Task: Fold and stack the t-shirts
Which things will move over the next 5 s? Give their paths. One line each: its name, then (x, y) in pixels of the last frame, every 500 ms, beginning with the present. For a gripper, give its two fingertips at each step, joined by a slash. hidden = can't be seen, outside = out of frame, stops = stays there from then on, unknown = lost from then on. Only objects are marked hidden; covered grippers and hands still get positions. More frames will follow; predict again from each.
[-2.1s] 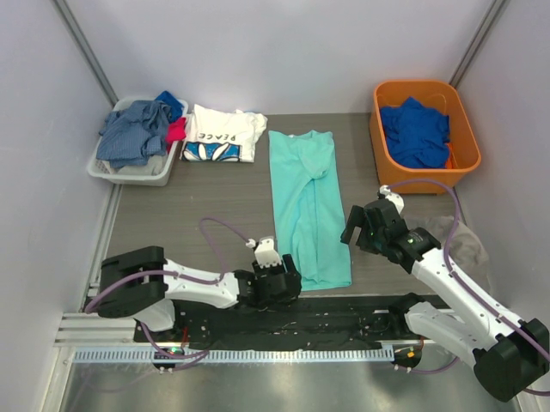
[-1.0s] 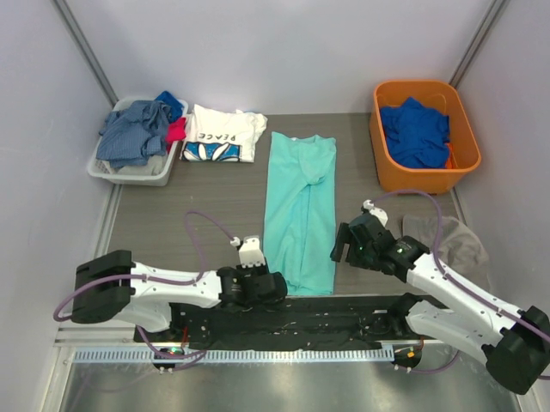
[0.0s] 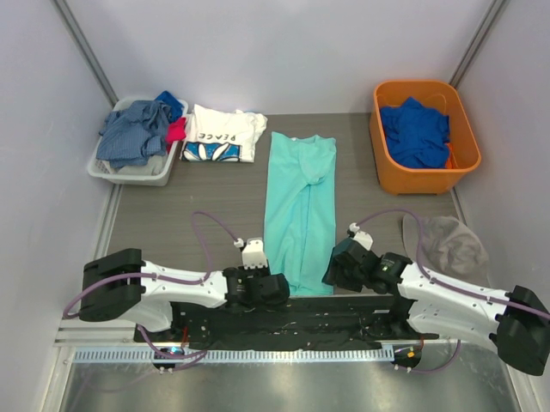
teal t-shirt: (300, 215) (300, 215) (299, 204) (301, 189) (302, 184) (301, 184) (301, 184) (301, 184) (301, 184) (302, 184) (301, 201)
robot's left gripper: (268, 281)/(268, 280) (268, 281)/(268, 281) (268, 254)/(268, 254) (273, 213)/(273, 213) (278, 185)/(279, 185) (243, 162)/(269, 154) (234, 224)/(260, 218) (239, 225)/(264, 219) (261, 217)/(276, 213) (271, 216)/(275, 215) (279, 234)/(279, 234)
robot's right gripper: (324, 280)/(338, 284) (328, 287)/(328, 287) (327, 259)/(327, 259) (328, 214)/(329, 214) (330, 190)/(330, 190) (333, 171)/(352, 180) (332, 219)/(349, 226) (330, 230)/(346, 236) (327, 227)/(343, 232) (329, 226)/(338, 229) (341, 234)/(341, 234)

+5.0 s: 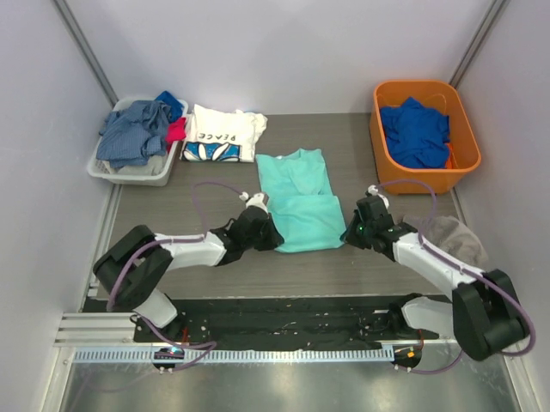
teal t-shirt: (301, 203) (297, 233) (282, 219) (278, 211) (281, 212) (284, 223) (280, 230) stops
robot's left gripper: (282, 239)/(282, 239) (285, 274)/(286, 274) (266, 248)/(269, 247) (249, 232)/(252, 231) (253, 234)/(256, 234) (242, 244)/(258, 240) (247, 286)/(264, 284) (227, 286)/(242, 282) (234, 286)/(248, 284) (237, 286)/(246, 285) (240, 285)/(248, 284)
robot's right gripper: (343, 238)/(343, 239) (347, 261)/(347, 261) (330, 227)/(330, 227) (311, 188)/(311, 188) (318, 204)/(318, 204) (326, 258)/(326, 258) (315, 276)/(315, 276) (312, 274)/(312, 274) stops

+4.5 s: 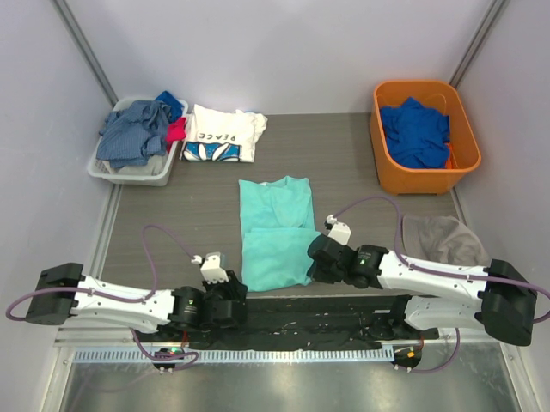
teal t-shirt: (278, 233) (278, 233) (278, 233) (276, 228) (273, 218) (275, 205) (279, 191) (279, 182) (277, 177) stops
robot's left gripper: (237, 286)/(246, 285) (240, 285)/(248, 284) (245, 286)/(251, 285) (258, 273)/(258, 273) (241, 241)/(242, 241) (251, 216)/(251, 216) (251, 194)/(251, 194) (247, 175)/(247, 175) (242, 171)/(242, 171) (238, 165)/(238, 165) (228, 166)/(240, 162)
robot's right gripper: (311, 273)/(311, 273) (310, 273)/(310, 273) (310, 273)/(310, 273) (306, 268)/(306, 268) (303, 240)/(303, 240) (307, 206)/(307, 206) (308, 186)/(308, 186) (303, 161)/(303, 161) (291, 150)/(291, 150) (286, 144)/(286, 144) (286, 141)/(293, 144)

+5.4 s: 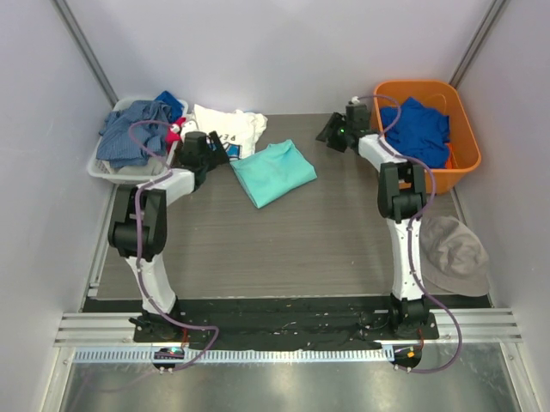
teal t-shirt: (273, 173) (273, 173) (273, 173) (275, 174) (274, 180) (272, 194) (275, 222) (276, 229) (276, 229) (276, 230) (277, 236)
robot's left gripper: (202, 164)/(225, 154) (213, 194)/(236, 183) (222, 197)/(245, 186) (241, 196)/(263, 186) (249, 196)/(270, 186) (241, 210)/(263, 202) (237, 234)/(261, 229) (220, 237)/(245, 230) (238, 256)/(262, 251) (250, 274)/(276, 270) (243, 271)/(269, 264)
robot's right gripper: (315, 139)/(326, 145) (312, 159)/(323, 165) (310, 163)/(321, 169) (308, 167)/(318, 173) (310, 174)/(319, 181) (297, 203)/(308, 209) (299, 248)/(313, 251) (313, 235)/(332, 237) (307, 194)/(325, 197) (289, 199)/(305, 200) (292, 215)/(307, 216)

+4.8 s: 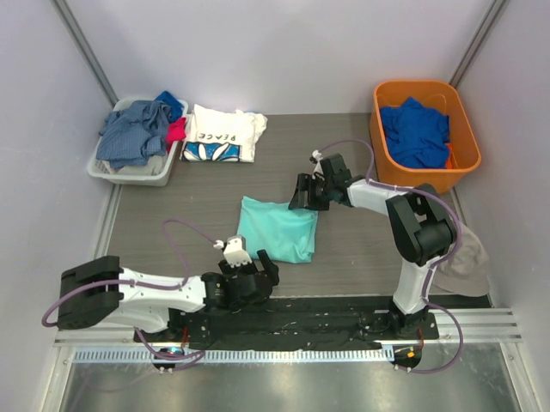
teal t-shirt: (277, 230) (278, 243) (289, 248) (297, 248) stops
robot's left gripper: (250, 272)/(276, 266) (234, 263)/(259, 253) (253, 244)/(278, 236) (253, 231)/(280, 225) (221, 240)/(246, 231) (217, 247)/(243, 237) (215, 249)/(241, 239) (231, 238)/(259, 231) stops
robot's right gripper: (289, 207)/(304, 209) (297, 231)/(312, 233) (302, 265)/(318, 268) (313, 246)/(332, 249) (298, 242)/(315, 244) (293, 258)/(309, 260) (310, 245)/(328, 247) (328, 259)/(348, 263) (324, 255)/(348, 263) (316, 235)/(335, 243) (315, 242)/(332, 249)

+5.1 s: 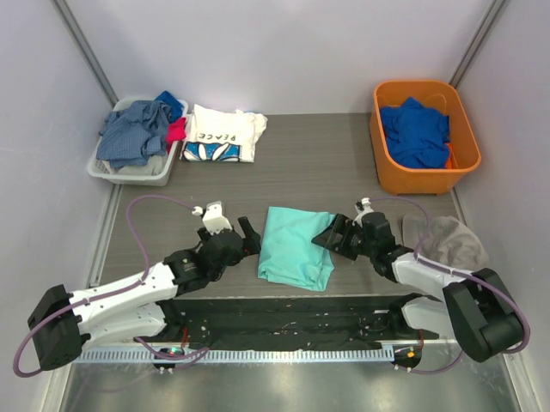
teal t-shirt: (297, 248) (290, 249) (284, 250) (280, 243) (270, 215) (257, 196) (249, 179) (242, 163) (239, 154) (246, 136) (249, 127)
robot's left gripper: (232, 241)/(259, 235) (230, 243)/(257, 236) (227, 243)/(253, 236) (219, 247)/(245, 239) (211, 251)/(237, 242) (199, 257)/(224, 247) (196, 261)/(220, 249) (194, 261)/(219, 250) (193, 261)/(218, 249) (195, 263)/(219, 251) (198, 265)/(223, 252)
robot's right gripper: (313, 242)/(330, 250) (306, 243)/(322, 249) (305, 253)/(305, 254) (305, 241)/(305, 241) (289, 210)/(290, 210) (269, 183)/(269, 183) (257, 172)/(257, 172) (240, 150)/(240, 150) (231, 143)/(231, 143) (234, 110)/(234, 110) (268, 125)/(268, 125)

